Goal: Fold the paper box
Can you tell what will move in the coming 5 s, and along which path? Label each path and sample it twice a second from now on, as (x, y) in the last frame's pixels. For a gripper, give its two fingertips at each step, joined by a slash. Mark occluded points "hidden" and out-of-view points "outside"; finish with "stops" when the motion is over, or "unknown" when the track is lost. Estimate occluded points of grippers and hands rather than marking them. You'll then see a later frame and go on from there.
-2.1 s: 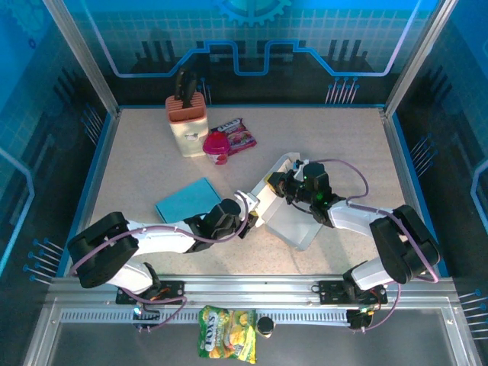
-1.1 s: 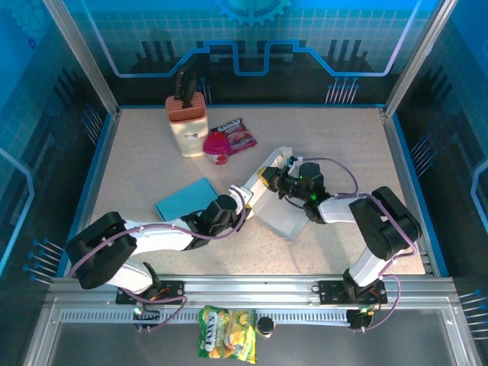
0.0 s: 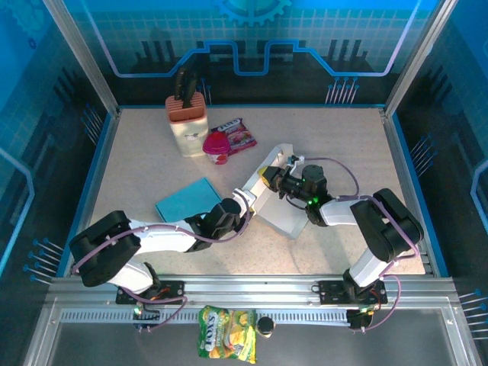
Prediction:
white paper box: (280, 193) (271, 190) (267, 189) (268, 189) (268, 189) (269, 189) (269, 190) (269, 191) (270, 194) (271, 194) (278, 195)
robot's left gripper: (244, 204)/(250, 209) (228, 196)/(240, 203) (226, 203)/(234, 208) (230, 204)/(235, 207) (234, 203)/(237, 205) (238, 200)/(242, 202) (233, 196)/(240, 198) (235, 192)/(240, 193) (237, 188)/(239, 188) (238, 188)/(238, 188) (243, 181)/(243, 181)
robot's right gripper: (259, 172)/(259, 172) (252, 170)/(252, 170) (251, 172)/(251, 172) (252, 172)/(252, 172) (252, 171)/(252, 172) (252, 171)/(252, 171) (254, 171)/(254, 172) (257, 171)/(257, 171) (259, 170)/(259, 171) (260, 171)/(260, 174) (294, 148)/(300, 159)

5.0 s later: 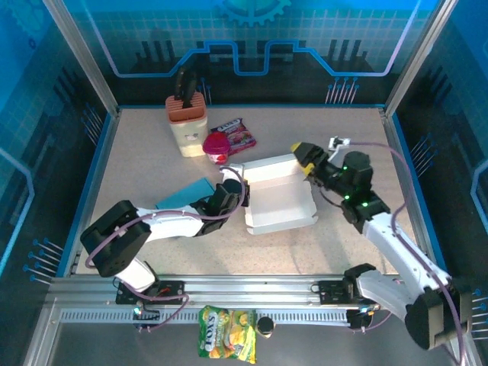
white paper box: (278, 195) (280, 192) (271, 177) (268, 181) (265, 181) (264, 181) (264, 183) (265, 185) (267, 185) (269, 186) (270, 187)
robot's right gripper: (293, 148)/(299, 160) (327, 162)/(333, 168) (312, 164)/(317, 166) (303, 158)/(308, 158) (293, 159)/(300, 158) (292, 159)/(301, 156) (293, 158)/(301, 155) (291, 161)/(301, 158) (294, 160)/(297, 159) stops

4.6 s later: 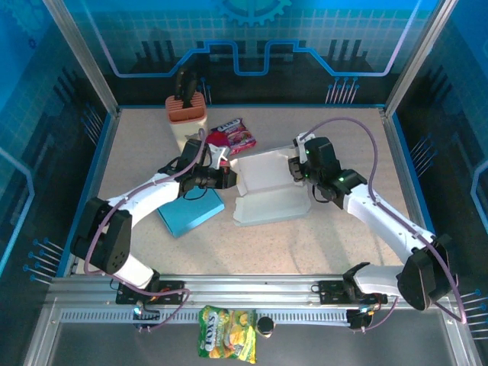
white paper box: (269, 186) (271, 188) (270, 198) (267, 200) (267, 199) (266, 201) (265, 201) (264, 201) (263, 201) (261, 201) (259, 200)
robot's left gripper: (238, 180)/(238, 180) (238, 181)/(238, 181) (240, 189)/(240, 189) (237, 191)/(237, 191) (236, 190)/(236, 190) (236, 189)/(236, 190) (238, 190)/(238, 190) (234, 189)/(238, 190) (235, 187)/(237, 187) (234, 189)/(234, 189) (232, 187)/(232, 187)
robot's right gripper: (293, 161)/(299, 160) (297, 162)/(298, 162) (298, 174)/(298, 174) (294, 180)/(294, 180) (291, 181)/(294, 181) (293, 186)/(294, 186) (296, 189)/(297, 189) (294, 190)/(294, 190) (291, 190)/(292, 190) (291, 190)/(292, 190) (288, 191)/(288, 191)

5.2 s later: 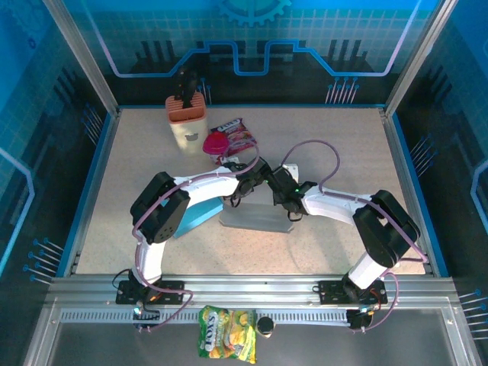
white paper box: (258, 200) (259, 206) (258, 207) (259, 205) (260, 204) (264, 200) (275, 191) (284, 184) (287, 189) (290, 194) (291, 196)
robot's left gripper: (232, 187)/(232, 187) (224, 184)/(236, 184) (226, 190)/(235, 191) (230, 190)/(231, 190) (228, 191)/(228, 191) (217, 193)/(231, 193) (220, 184)/(240, 183) (220, 204)/(238, 202) (246, 224)/(261, 224) (252, 224)/(268, 224) (245, 219)/(261, 219)
robot's right gripper: (287, 191)/(288, 191) (288, 192)/(288, 192) (288, 192)/(289, 192) (288, 192)/(289, 192) (287, 190)/(288, 190) (288, 190)/(289, 190) (292, 191)/(292, 191) (322, 202)/(323, 202) (319, 225)/(319, 225) (307, 213)/(320, 232) (283, 188)/(304, 189)

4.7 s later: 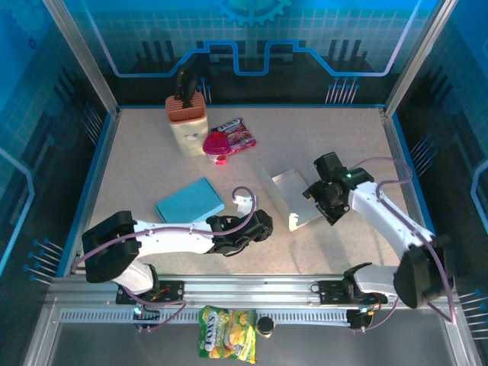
white paper box: (291, 196) (292, 196) (292, 196) (290, 198) (287, 200) (284, 202) (284, 202) (284, 202) (283, 201) (269, 198) (263, 195)
robot's left gripper: (251, 222)/(267, 222) (235, 215)/(250, 217) (202, 217)/(214, 221) (205, 223)/(218, 227) (214, 228)/(226, 232) (224, 231)/(240, 236) (238, 213)/(256, 219) (244, 202)/(255, 206) (248, 200)/(248, 200) (232, 187)/(232, 187) (226, 184)/(226, 184)
robot's right gripper: (310, 200)/(325, 217) (275, 186)/(294, 182) (267, 189)/(280, 186) (275, 182)/(276, 182) (287, 178)/(288, 179) (280, 168)/(289, 180) (303, 158)/(319, 161) (308, 172)/(323, 174) (307, 170)/(321, 172) (300, 176)/(314, 175) (293, 179)/(306, 176)

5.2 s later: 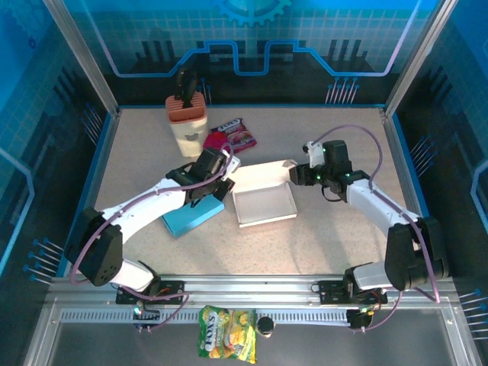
white paper box: (263, 194) (263, 194) (262, 192) (260, 189) (261, 191) (263, 197) (260, 199) (258, 197) (256, 196) stops
robot's left gripper: (226, 183)/(226, 183) (227, 181)/(227, 181) (227, 180)/(227, 180) (231, 177)/(231, 177) (236, 172)/(236, 172) (238, 185)/(238, 185) (242, 199)/(243, 199) (230, 198)/(242, 202) (210, 182)/(225, 185) (219, 178)/(232, 184) (224, 177)/(227, 178)
robot's right gripper: (292, 172)/(303, 169) (286, 170)/(291, 168) (289, 169)/(289, 169) (287, 166)/(287, 166) (291, 172)/(291, 172) (292, 180)/(293, 180) (290, 189)/(291, 189) (291, 187)/(292, 186) (290, 184)/(290, 184) (287, 181)/(287, 181) (285, 181)/(286, 181)

